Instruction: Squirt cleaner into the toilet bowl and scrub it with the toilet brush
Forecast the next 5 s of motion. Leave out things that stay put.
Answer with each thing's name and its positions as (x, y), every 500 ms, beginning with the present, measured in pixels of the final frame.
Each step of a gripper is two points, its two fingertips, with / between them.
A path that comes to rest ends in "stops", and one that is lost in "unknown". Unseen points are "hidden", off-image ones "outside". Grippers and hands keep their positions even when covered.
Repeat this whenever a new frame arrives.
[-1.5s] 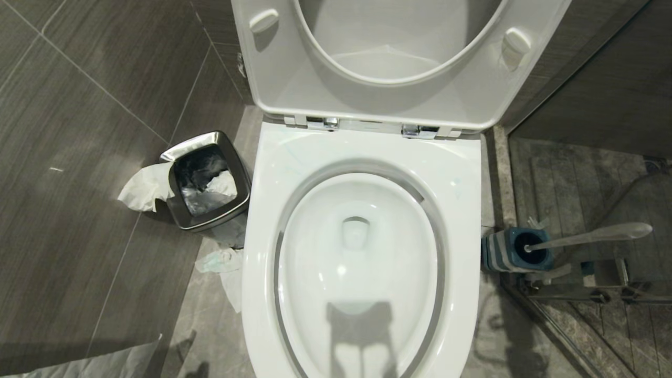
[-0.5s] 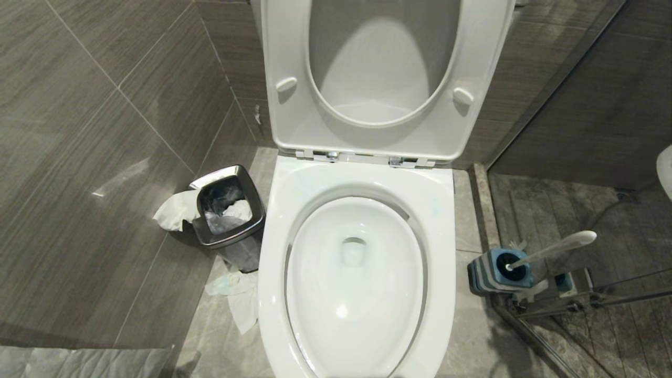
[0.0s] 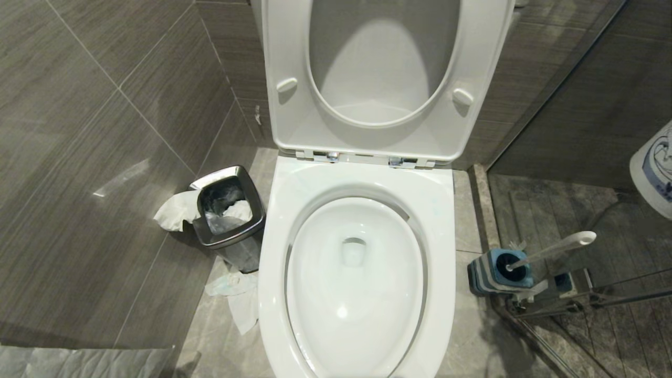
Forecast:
white cleaner bottle with orange cap: (662, 163) (626, 139) (590, 115) (570, 105) (557, 103) (548, 102) (541, 102) (535, 101) (509, 111) (519, 102) (511, 105)
black robot gripper: outside outside (548, 107)/(593, 89) (536, 114)/(585, 93) (524, 119)/(572, 96) (519, 126)/(564, 91) (518, 133)/(558, 82) (517, 140)/(552, 73) (499, 152)/(512, 89) (502, 134)/(484, 86) (500, 133)/(472, 92)

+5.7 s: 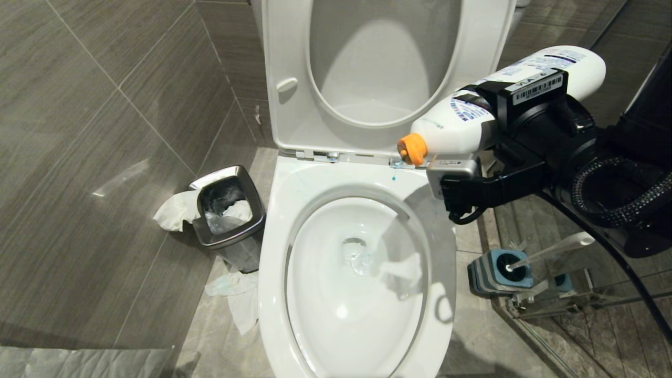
white cleaner bottle with orange cap: (507, 103) (502, 104) (498, 103) (494, 103) (489, 105) (487, 106) (487, 106) (482, 118) (478, 120) (503, 96) (527, 90)
black robot gripper: (496, 130)/(470, 89) (490, 131)/(464, 89) (486, 131)/(461, 89) (482, 130)/(457, 89) (478, 132)/(452, 91) (477, 133)/(450, 91) (477, 134)/(452, 91) (469, 147)/(458, 100) (463, 151)/(481, 100) (485, 134)/(528, 85) (508, 118)/(558, 80)

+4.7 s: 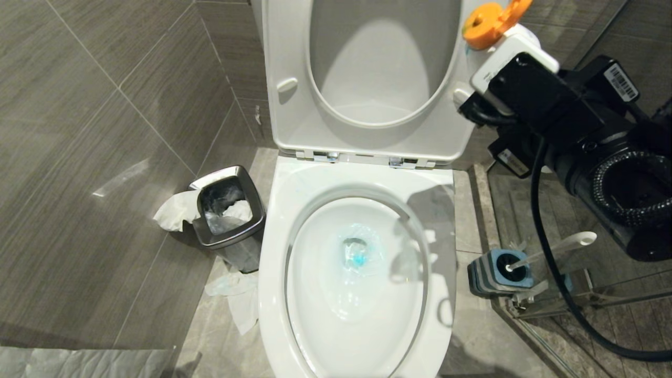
white cleaner bottle with orange cap: (514, 86) (534, 91) (553, 97) (578, 107) (620, 128) (623, 134) (598, 144) (558, 156) (518, 165) (492, 166) (488, 168)
black robot gripper: (496, 126)/(546, 79) (514, 114)/(564, 81) (532, 102)/(581, 82) (559, 96)/(607, 90) (613, 106)/(657, 110) (618, 113)/(660, 116) (589, 131)/(629, 131) (542, 153)/(581, 150) (499, 170)/(535, 166) (472, 175)/(507, 171) (465, 181)/(502, 175)

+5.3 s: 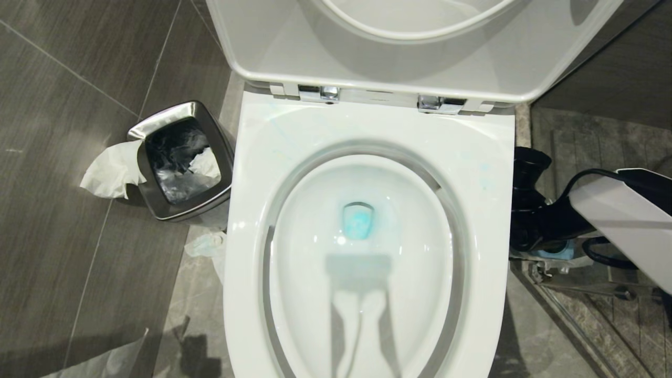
black robot gripper: (462, 178)/(498, 173) (451, 178)/(485, 173) (442, 182)/(475, 177) (439, 186)/(472, 181) (439, 187)/(471, 182) (438, 187)/(474, 181) (432, 190)/(487, 180) (432, 196)/(490, 184) (433, 203)/(490, 188) (434, 208)/(490, 192) (436, 208)/(493, 192)

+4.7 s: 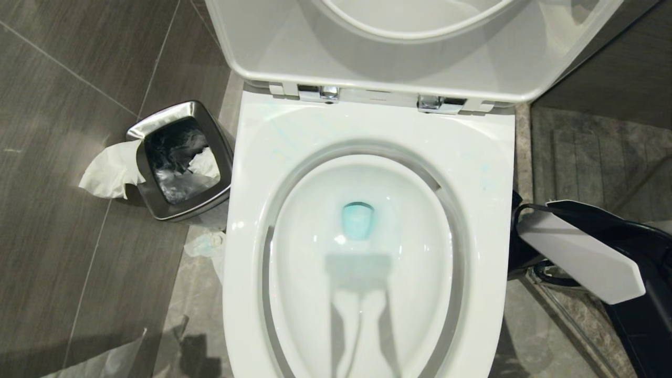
black robot gripper: (434, 208)/(490, 192) (438, 208)/(495, 191) (446, 208)/(502, 188) (453, 213)/(507, 190) (456, 215)/(509, 191) (458, 215)/(510, 191) (463, 214)/(512, 190) (473, 206)/(524, 184) (492, 186)/(549, 170) (511, 166)/(574, 156) (572, 156)/(619, 149)

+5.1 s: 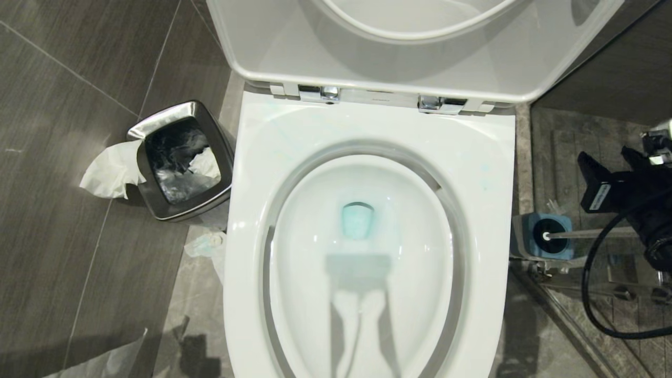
black robot gripper: (581, 154)/(625, 148) (648, 138)/(668, 133) outside outside outside outside outside outside outside outside outside

